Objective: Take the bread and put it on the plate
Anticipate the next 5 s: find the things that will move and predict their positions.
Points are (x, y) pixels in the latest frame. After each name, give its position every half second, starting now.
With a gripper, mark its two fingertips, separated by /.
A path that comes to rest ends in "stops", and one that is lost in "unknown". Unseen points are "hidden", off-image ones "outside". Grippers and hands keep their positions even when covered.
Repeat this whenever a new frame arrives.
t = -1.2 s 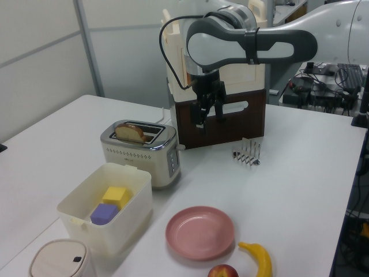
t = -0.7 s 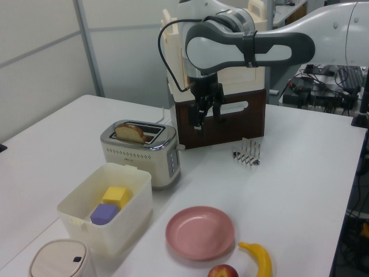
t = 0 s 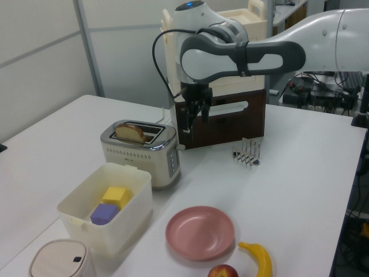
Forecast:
slice of bread: (132, 144) (132, 144) (132, 144) (132, 144) (132, 144) (132, 144) (133, 143) (130, 130) (130, 110) (153, 121) (192, 165)
gripper: (205, 122)/(190, 137) (200, 123)/(185, 138) (197, 122)/(183, 138) (194, 121)/(180, 136) (171, 115)/(157, 130) (156, 122)/(142, 137) (144, 131)/(137, 138) (138, 126)/(137, 128) (132, 74)/(130, 76) (150, 110)/(148, 111) (197, 145)/(196, 146)

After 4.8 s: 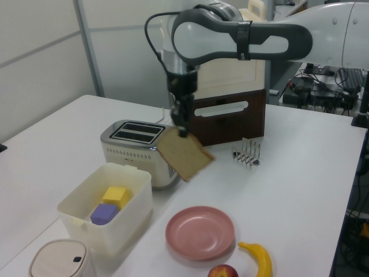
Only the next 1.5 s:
slice of bread: (184, 154) (207, 189) (200, 218) (193, 227)
gripper: (184, 135)/(183, 136) (202, 167)/(201, 169) (199, 199)/(199, 201) (195, 183)/(194, 198)

